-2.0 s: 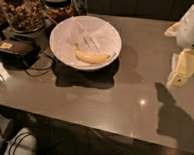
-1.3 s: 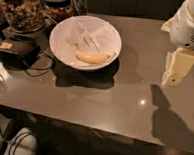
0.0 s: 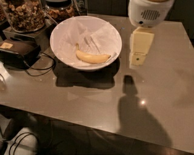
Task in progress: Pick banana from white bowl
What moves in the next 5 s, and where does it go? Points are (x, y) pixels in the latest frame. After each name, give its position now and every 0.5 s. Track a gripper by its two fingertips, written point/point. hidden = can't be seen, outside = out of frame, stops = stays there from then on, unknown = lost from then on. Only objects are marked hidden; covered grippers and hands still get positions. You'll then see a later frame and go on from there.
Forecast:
robot gripper: (135, 68)/(135, 19) (131, 66)/(131, 17) (130, 65)/(131, 16) (114, 62)/(115, 14) (111, 60)/(112, 12) (105, 56)/(107, 11) (100, 54)/(103, 9) (94, 51)/(98, 10) (91, 49)/(95, 11) (89, 50)/(93, 13) (89, 50)/(93, 15)

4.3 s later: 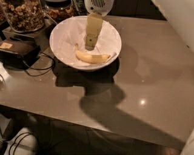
robot gripper: (89, 50)/(93, 12) (89, 50)/(93, 15) (88, 49)/(92, 17) (87, 49)/(91, 20) (85, 51)/(89, 23) (83, 53)/(87, 27) (82, 55)/(86, 30) (82, 56)/(86, 32) (81, 57)/(86, 34) (80, 57)/(86, 34) (80, 58)/(86, 35)

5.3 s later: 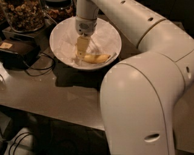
yellow banana: (91, 57) (91, 57) (91, 57) (90, 57) (87, 58) (86, 57) (85, 55) (86, 53) (88, 51) (89, 49) (90, 48)
robot gripper: (80, 59)/(87, 37) (82, 62)/(88, 41) (83, 65)/(89, 44) (84, 64)/(88, 50) (84, 64)/(86, 55) (83, 62)/(85, 54) (82, 60)/(84, 52) (83, 58)/(85, 50) (85, 56)/(87, 48) (87, 55)/(89, 46) (88, 54)/(90, 45)

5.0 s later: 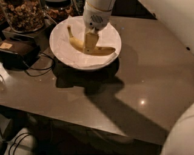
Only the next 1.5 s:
yellow banana: (90, 48) (91, 47) (91, 47) (97, 54)
robot gripper: (88, 54)/(90, 45) (89, 53)/(91, 44) (89, 53)/(92, 44) (94, 61)/(98, 50)

